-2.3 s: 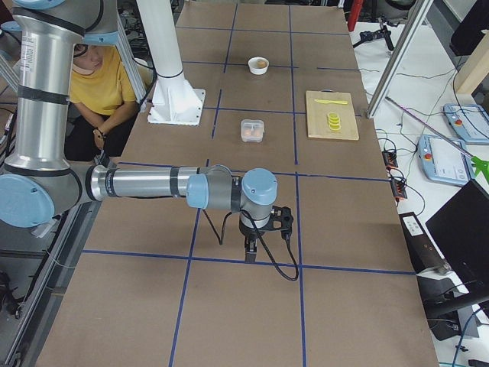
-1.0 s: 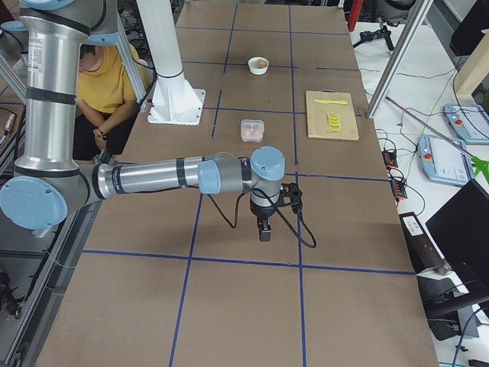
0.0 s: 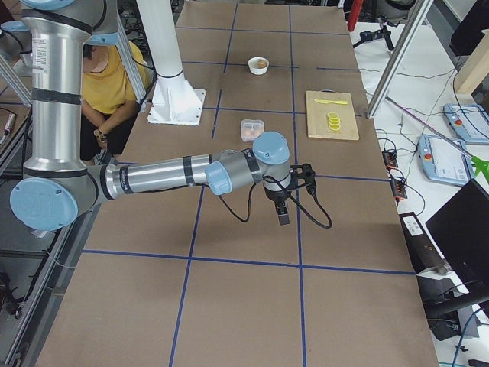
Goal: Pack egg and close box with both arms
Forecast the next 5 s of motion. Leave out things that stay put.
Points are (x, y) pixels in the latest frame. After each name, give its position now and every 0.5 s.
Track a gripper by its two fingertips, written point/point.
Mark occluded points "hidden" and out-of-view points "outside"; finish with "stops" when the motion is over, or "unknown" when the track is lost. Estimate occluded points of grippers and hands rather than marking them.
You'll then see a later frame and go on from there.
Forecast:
robot's left gripper: outside/(281, 3) (280, 25)/(277, 29) (267, 49)/(266, 53) (260, 55)/(258, 59) (259, 59)/(255, 63) (260, 61)/(255, 66) (260, 62)/(256, 66) (260, 63)/(255, 67) (261, 64)/(256, 68) stops

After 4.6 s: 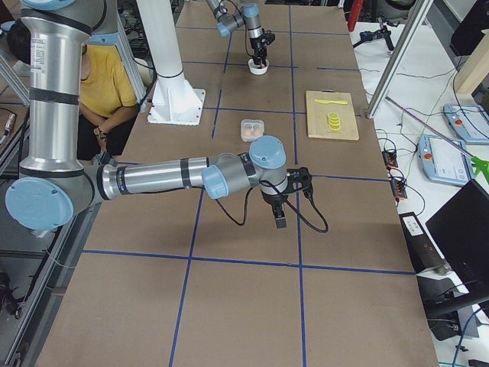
brown egg: (261, 64) (262, 64) (262, 64) (263, 64) (267, 58) (264, 68) (259, 79) (256, 91) (252, 104) (249, 116) (249, 118)
robot's left gripper: (262, 68)/(258, 72) (262, 66)/(258, 71) (262, 67)/(258, 71) (262, 66)/(259, 69) (267, 59)/(263, 62) (276, 65)/(270, 67) (270, 73)/(263, 74) (258, 96)/(249, 98) (253, 113)/(244, 115) (252, 117)/(243, 119) (252, 119)/(243, 121)

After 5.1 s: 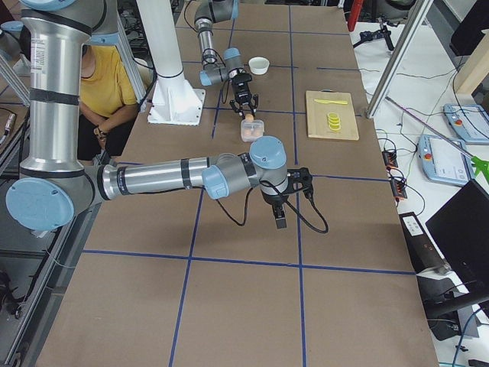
robot's left gripper: (252, 119)/(243, 121) (252, 121)/(244, 123) (253, 121)/(243, 123) (254, 119)/(239, 122) (258, 115)/(242, 119) (265, 101)/(250, 106) (284, 70)/(272, 78) (305, 29)/(294, 39) (301, 4)/(294, 14) outside/(280, 2) outside
robot's right gripper: (277, 200)/(281, 224) (277, 200)/(281, 224) (277, 200)/(281, 224) (277, 200)/(281, 224) (276, 200)/(281, 225) (276, 201)/(280, 225) (276, 201)/(280, 225) (275, 202)/(279, 226) (274, 203)/(278, 228) (273, 204)/(277, 228) (271, 208)/(274, 233)

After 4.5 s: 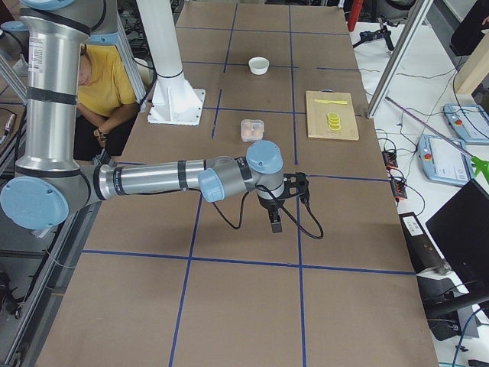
robot's left gripper: outside/(281, 2) outside outside outside stops
robot's right gripper: (273, 204)/(277, 228) (271, 208)/(274, 232) (270, 196)/(271, 220) (265, 155)/(263, 175) (255, 132)/(254, 148) (251, 121)/(249, 137) (260, 131)/(259, 147) (273, 168)/(276, 186) (274, 232)/(281, 256) (245, 258)/(248, 286) (249, 249)/(252, 277)

